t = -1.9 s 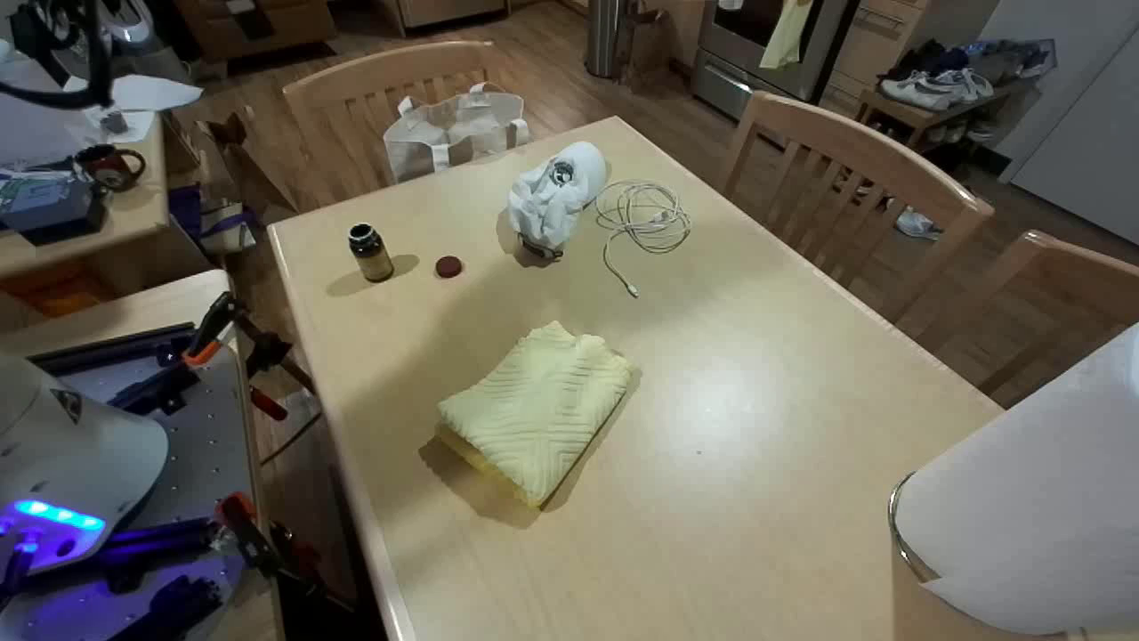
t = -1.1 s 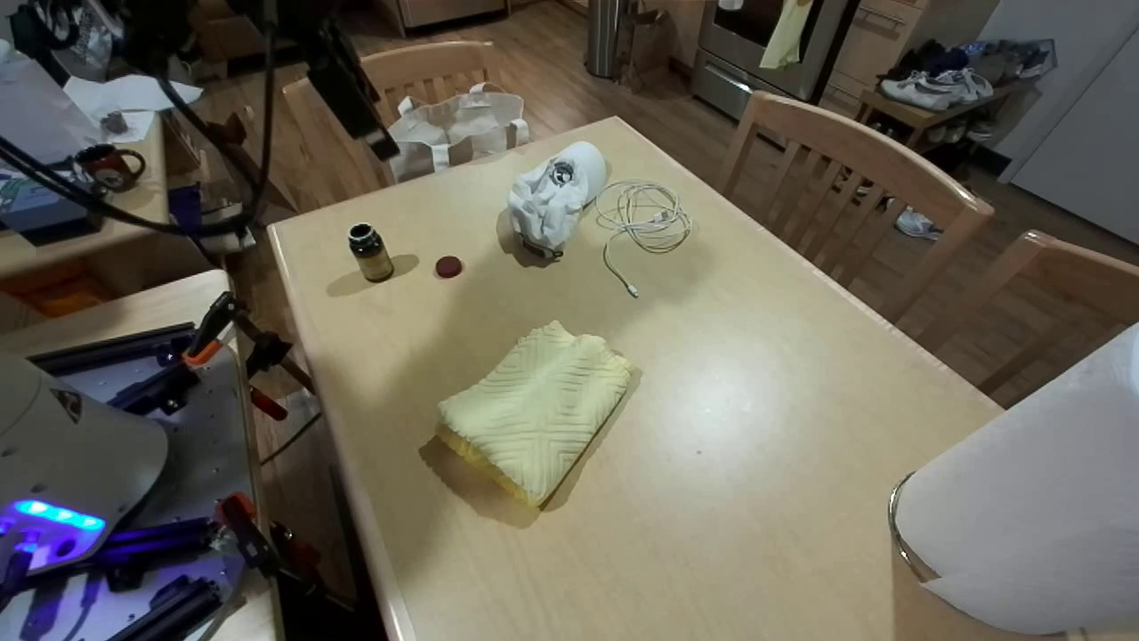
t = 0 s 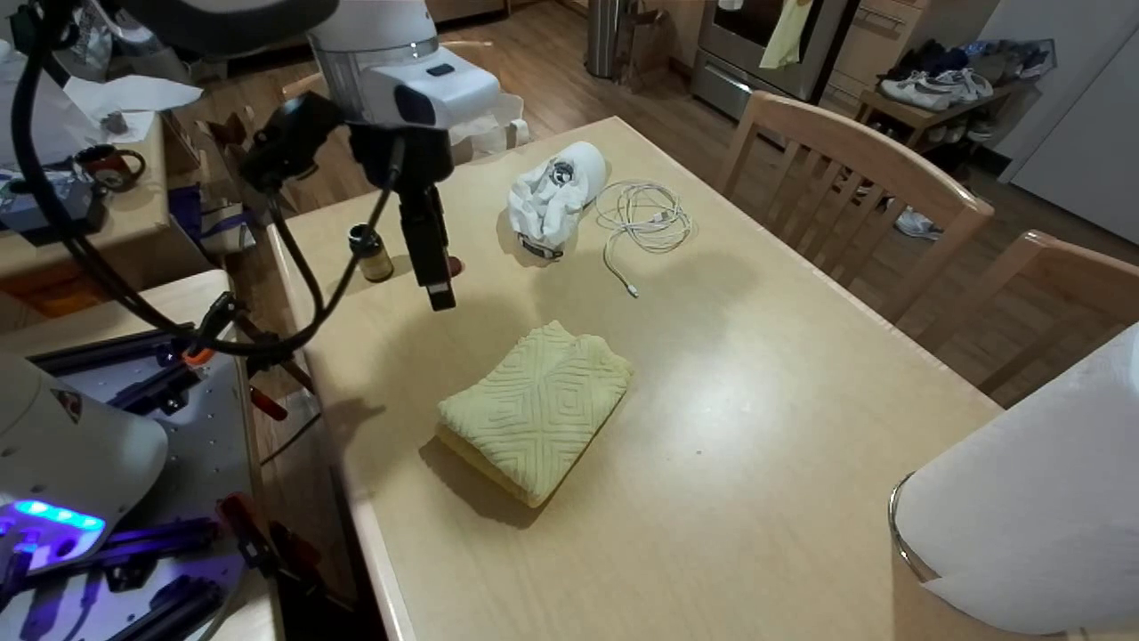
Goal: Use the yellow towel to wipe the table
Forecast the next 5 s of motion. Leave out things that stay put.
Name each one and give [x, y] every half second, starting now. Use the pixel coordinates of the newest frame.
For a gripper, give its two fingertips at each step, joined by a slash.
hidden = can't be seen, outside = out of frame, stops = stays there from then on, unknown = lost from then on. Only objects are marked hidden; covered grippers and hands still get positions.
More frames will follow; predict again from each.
yellow towel: [537, 410] [537, 410] [537, 410] [537, 410] [537, 410] [537, 410] [537, 410] [521, 402] [521, 372] [513, 318] [543, 316]
gripper: [445, 305]/[440, 260] [472, 291]/[442, 244] [477, 292]/[440, 249] [482, 341]/[434, 302] [469, 383]/[411, 342] [482, 375]/[430, 332] [510, 396]/[462, 360] [495, 403]/[468, 382] [481, 366]/[477, 363] [473, 300]/[471, 299] [496, 306]/[494, 305]

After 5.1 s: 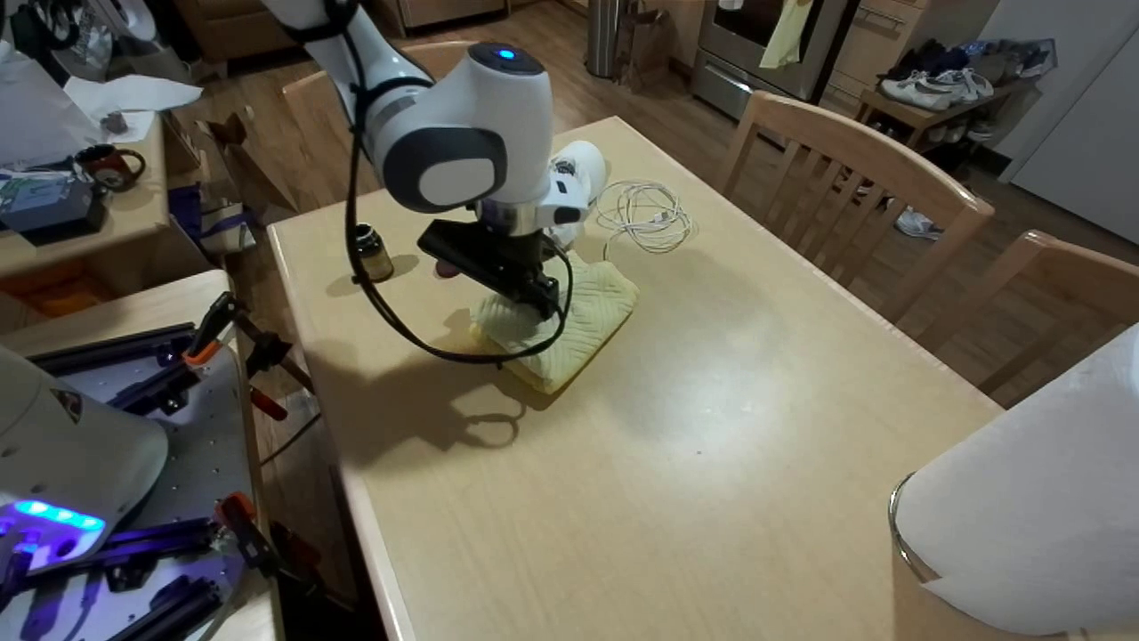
yellow towel: [553, 319] [590, 348] [627, 377] [570, 327] [530, 322] [547, 351] [583, 392] [611, 426] [520, 360] [497, 344] [529, 365]
gripper: [514, 311]/[513, 310] [607, 361]/[606, 359] [614, 375]/[612, 373] [529, 304]/[528, 303] [477, 303]/[476, 302] [506, 334]/[505, 333] [574, 398]/[573, 396] [565, 389]/[564, 387] [478, 339]/[477, 337] [454, 331]/[453, 329] [489, 338]/[488, 337]

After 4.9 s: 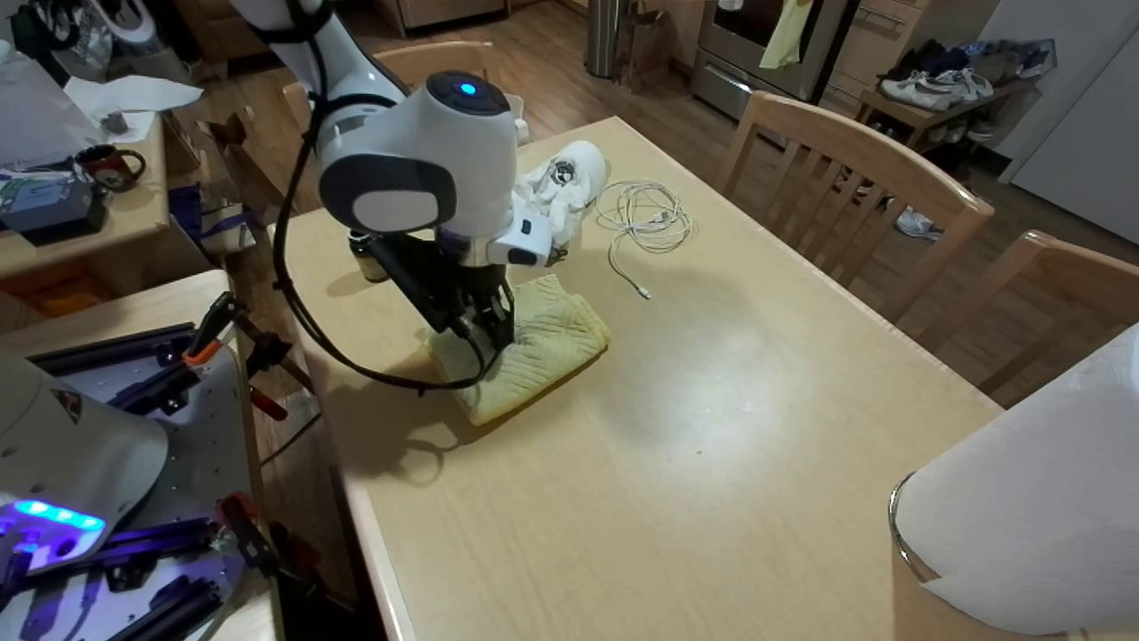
yellow towel: [513, 347] [572, 414] [618, 488] [566, 393] [544, 380] [524, 372] [504, 365] [582, 427] [609, 481] [587, 432] [558, 399]
gripper: [478, 332]/[477, 331] [536, 382]/[535, 381] [585, 442]/[585, 441] [534, 357]/[534, 356] [478, 325]/[478, 324] [442, 311]/[441, 309] [465, 359]/[465, 358] [538, 408]/[537, 407] [565, 449]/[565, 447] [547, 393]/[546, 390] [522, 356]/[521, 354]

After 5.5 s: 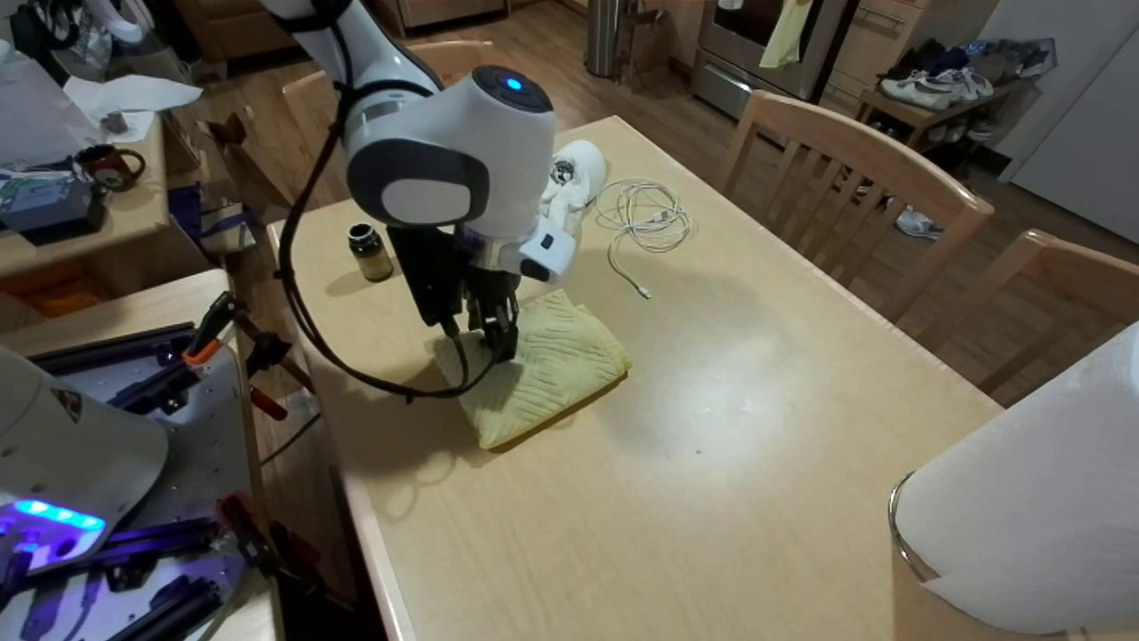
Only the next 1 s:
gripper: [485, 352]/[475, 330] [496, 297]/[472, 255] [447, 260]/[421, 208]

